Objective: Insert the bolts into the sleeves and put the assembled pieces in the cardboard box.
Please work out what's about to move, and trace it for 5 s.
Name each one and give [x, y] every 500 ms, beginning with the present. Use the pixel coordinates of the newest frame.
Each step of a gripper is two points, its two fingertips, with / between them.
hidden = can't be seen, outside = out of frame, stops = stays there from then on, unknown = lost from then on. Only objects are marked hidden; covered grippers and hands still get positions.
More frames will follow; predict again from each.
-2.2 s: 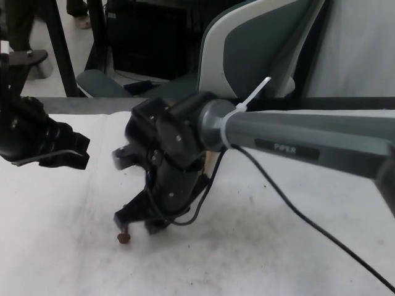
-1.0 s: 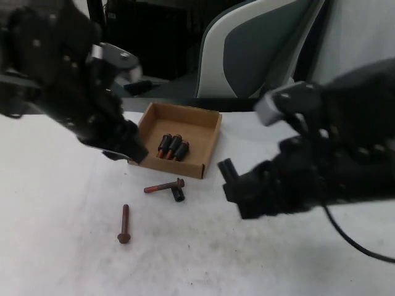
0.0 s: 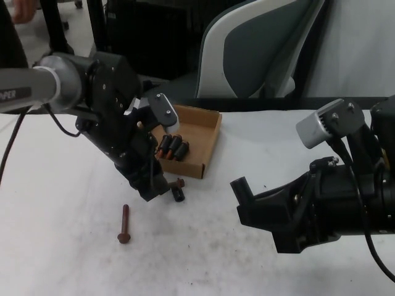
black cylindrical sleeve: [243, 193] [243, 193] [243, 193] [243, 193] [243, 193] [243, 193] [243, 193] [263, 208] [259, 259] [210, 290] [185, 263]
rusty flange bolt: [165, 186] [165, 186] [165, 186] [165, 186] [167, 186] [168, 186] [163, 172] [143, 164] [126, 178] [136, 183] [149, 171]
black cylindrical sleeve: [178, 193] [178, 193] [178, 193] [179, 193] [181, 191] [184, 190] stops
left gripper: [162, 190]/[162, 176] [165, 190]/[164, 176] [167, 190]/[166, 177] [170, 190]/[168, 178] [173, 188]/[171, 178] [177, 187]/[174, 179] [173, 171]/[170, 163] [154, 159]/[151, 151] [136, 171]/[133, 163] [145, 173]/[142, 165] [157, 161]/[154, 152]
right gripper: [241, 216]/[249, 202] [241, 216]/[249, 202] [241, 216]/[249, 202] [241, 216]/[249, 202] [241, 216]/[249, 202] [241, 216]/[249, 202] [242, 216]/[249, 202] [260, 232]/[269, 217] [257, 275]/[265, 268] [207, 295]/[215, 295] [180, 279]/[188, 270]

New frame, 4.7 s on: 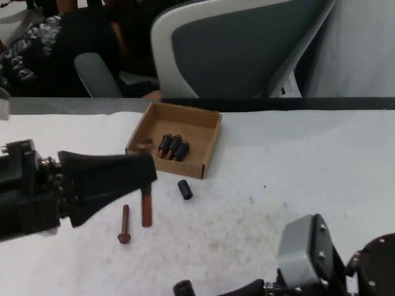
black cylindrical sleeve: [185, 292] [185, 244] [177, 223] [168, 212] [160, 202] [158, 200] [157, 200] [156, 193] [155, 175] [154, 156] [218, 79]
rusty flange bolt: [146, 182] [151, 163] [151, 151] [150, 147] [150, 144] [152, 152] [154, 163] [155, 170] [155, 170] [156, 171] [220, 91]
left gripper: [154, 171]/[151, 162] [159, 154]/[156, 145] [159, 141]/[155, 131] [158, 136]/[154, 127] [157, 134]/[154, 125] [159, 143]/[156, 133] [162, 154]/[158, 143] [165, 167]/[159, 153] [169, 183]/[157, 162] [173, 200]/[156, 171] [165, 208]/[149, 190]
right gripper: [181, 295]/[189, 295] [179, 267]/[187, 252] [169, 252]/[179, 233] [161, 242]/[170, 223] [153, 234]/[163, 214] [150, 233]/[160, 212] [148, 234]/[158, 212] [146, 227]/[157, 205] [144, 207]/[154, 186] [142, 186]/[152, 167] [209, 106]/[215, 97]

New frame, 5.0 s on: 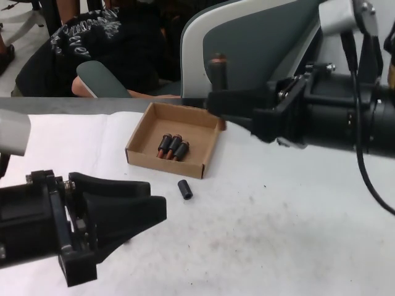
black cylindrical sleeve: [218, 79] [201, 107] [175, 109] hidden hidden [202, 155] [201, 155] [201, 155] hidden hidden hidden
rusty flange bolt: [220, 91] [202, 115] [181, 122] [198, 145] [199, 149] [201, 157] [200, 157] [200, 157] hidden hidden hidden
left gripper: [165, 208]/[149, 190] [145, 197]/[141, 189] [90, 197]/[84, 189] [86, 207]/[80, 198] [87, 213]/[82, 204] [90, 229]/[85, 221] [100, 234]/[103, 221] [93, 248]/[110, 219] [89, 249]/[108, 227] [85, 238]/[102, 217] [70, 215]/[82, 193]
right gripper: [209, 106]/[215, 97] [195, 121]/[201, 107] [177, 127]/[183, 116] [192, 149]/[201, 138] [195, 145]/[205, 135] [204, 138]/[214, 126] [222, 142]/[235, 127] [202, 165]/[218, 150] [190, 167]/[211, 158] [170, 187]/[196, 179] [148, 208]/[177, 199]

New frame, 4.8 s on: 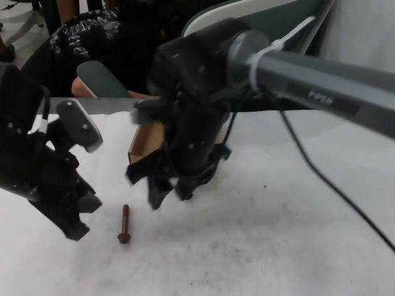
rusty flange bolt: [125, 224] [125, 224] [125, 224] [125, 224] [125, 224] [125, 224] hidden hidden [135, 283] hidden hidden
left gripper: [81, 226]/[97, 203] [53, 198]/[61, 178] [24, 170]/[25, 153] [7, 153]/[3, 138] outside outside outside outside outside outside [17, 202]/[10, 187]
right gripper: [154, 206]/[183, 196] [138, 212]/[167, 204] [121, 218]/[152, 212] [113, 225]/[141, 220] [118, 233]/[137, 229] [123, 240]/[134, 238] [152, 262]/[158, 254] [156, 276]/[157, 267] [145, 275]/[146, 269] [159, 243]/[174, 250] [174, 212]/[202, 230]

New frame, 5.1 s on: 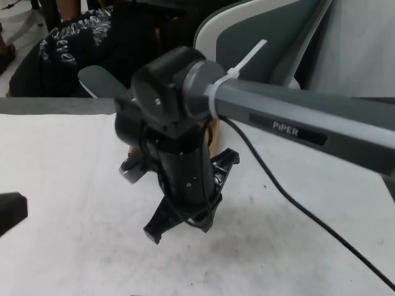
left gripper: [26, 211]/[20, 197] [51, 243]/[56, 229] [88, 293]/[100, 270] [104, 294]/[116, 270] [120, 295]/[133, 270] [134, 295]/[147, 276] [146, 295]/[160, 287] [155, 295]/[167, 293] [158, 295]/[168, 293] [162, 295]/[168, 292] [162, 295]/[168, 293]
right gripper: [177, 210]/[206, 229] [173, 191]/[197, 201] [183, 192]/[207, 177] [182, 193]/[204, 180] [180, 193]/[201, 182] [180, 194]/[200, 184] [181, 194]/[201, 185] [182, 194]/[201, 185] [183, 193]/[200, 185] [183, 192]/[199, 184] [187, 192]/[201, 186]

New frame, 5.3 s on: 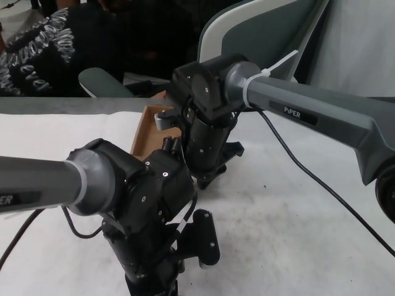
black cylindrical sleeve: hidden hidden [201, 186] [205, 166] [208, 118] [197, 75] [191, 121] [205, 178] [196, 176] [183, 164] [181, 163]
rusty flange bolt: hidden hidden hidden [160, 253] [144, 206] [97, 117] [73, 43] [91, 61] [129, 97] [163, 124] [163, 124]
left gripper: [162, 295]/[168, 294] [163, 295]/[170, 293] [165, 295]/[171, 293] [164, 273]/[164, 264] [156, 208]/[153, 198] [111, 112]/[109, 101] [93, 25]/[89, 16] [101, 49]/[96, 39] [136, 89]/[131, 77] [170, 118]/[165, 106] [170, 118]/[165, 106]
right gripper: [189, 193]/[203, 187] [192, 192]/[205, 186] [194, 190]/[206, 185] [195, 169]/[209, 164] [198, 123]/[212, 117] [187, 77]/[200, 72] [182, 126]/[193, 113] [194, 192]/[205, 170] [184, 191]/[196, 167] [171, 178]/[184, 155] [169, 178]/[181, 154]

